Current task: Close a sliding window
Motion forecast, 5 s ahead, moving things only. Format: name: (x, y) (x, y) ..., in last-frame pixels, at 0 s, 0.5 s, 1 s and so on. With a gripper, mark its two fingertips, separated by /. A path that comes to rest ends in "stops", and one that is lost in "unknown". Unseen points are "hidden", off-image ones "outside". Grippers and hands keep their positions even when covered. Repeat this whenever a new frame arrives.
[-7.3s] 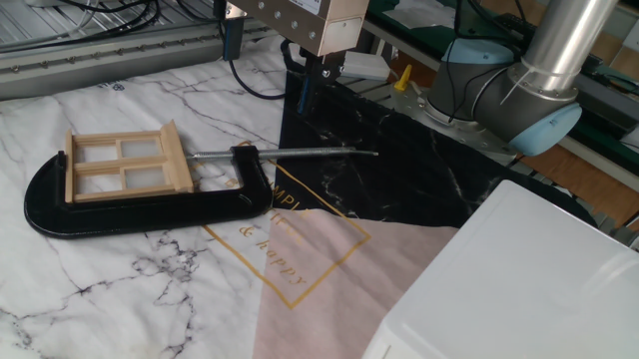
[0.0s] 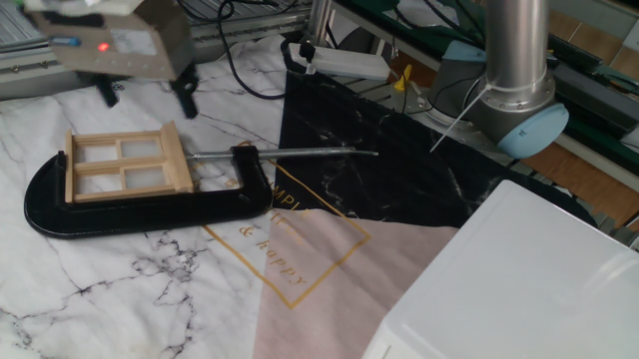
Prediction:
gripper: (183, 105)/(121, 97) (161, 115)/(99, 108) (162, 115)/(104, 106) (176, 118)/(119, 120) (166, 128)/(111, 125) (149, 137)/(99, 125) (133, 126)/(78, 110) (90, 118)/(23, 98) (78, 122)/(7, 101) (67, 114)/outside (53, 117)/outside

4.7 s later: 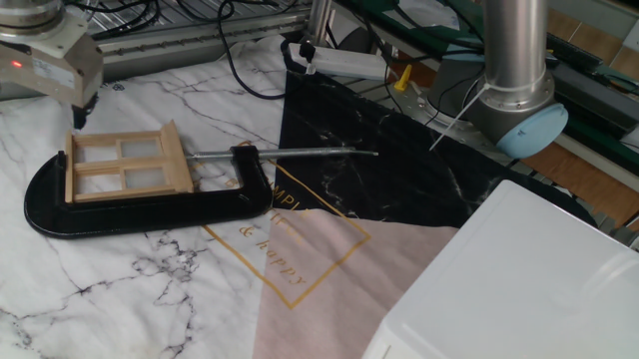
gripper: (65, 113)/outside (53, 120)/outside (68, 133)/outside (82, 128)/(10, 110) (37, 130)/outside (27, 136)/outside (63, 131)/outside (90, 123)/(15, 109) (84, 118)/(7, 101) (45, 119)/outside (68, 112)/outside

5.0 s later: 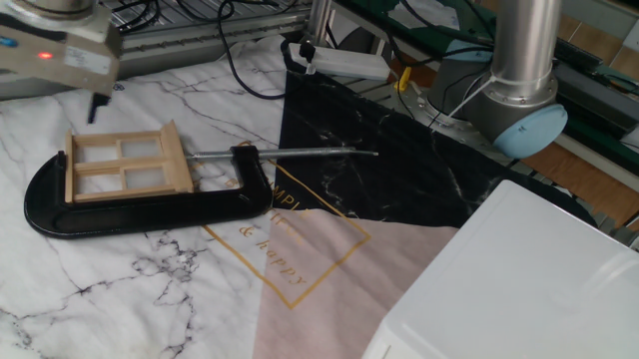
gripper: (77, 109)/outside (99, 122)/(24, 104) (103, 128)/(28, 109) (109, 137)/(36, 121) (106, 138)/(33, 123) (107, 139)/(35, 127) (108, 139)/(34, 130) (114, 138)/(40, 134) (111, 143)/(38, 141) stops

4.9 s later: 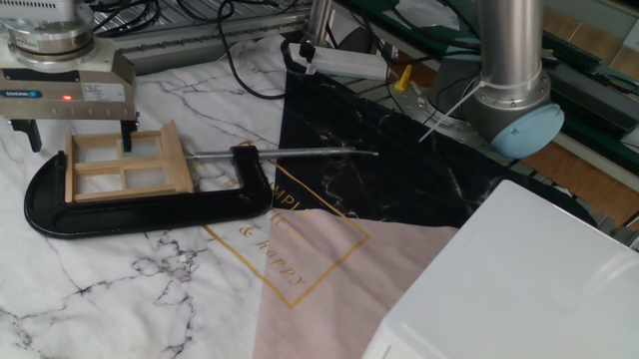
miniature wooden window frame: (127, 163) (127, 163) (127, 163) (127, 163) (123, 163) (111, 162) (100, 161) (90, 161) stops
wooden sliding window sash: (140, 149) (140, 149) (140, 149) (140, 149) (136, 147) (126, 147) (114, 146) (102, 146) stops
black C-clamp: (162, 197) (162, 197) (162, 197) (162, 197) (158, 197) (148, 196) (137, 196) (127, 195) stops
gripper: (116, 143)/(43, 143) (113, 145)/(42, 145) (113, 145)/(41, 146) (110, 146)/(38, 147) (104, 145)/(31, 145) (94, 142)/(19, 140) (77, 141)/outside (62, 140)/outside (75, 135)/outside (102, 136)/(28, 135) (111, 131)/(39, 135)

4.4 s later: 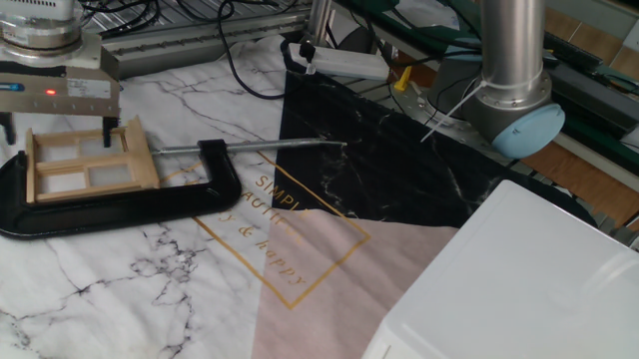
wooden sliding window sash: (102, 146) (103, 146) (103, 146) (104, 146) (104, 146) (104, 146) (102, 146) (99, 146) (91, 146) stops
gripper: (96, 137)/(20, 135) (110, 132)/(38, 135) (105, 127)/(32, 133) (92, 130)/(16, 136) (80, 137)/(4, 142) (72, 140)/outside (69, 142)/outside (64, 141)/outside (55, 139)/outside (46, 132)/outside (87, 129)/(12, 136)

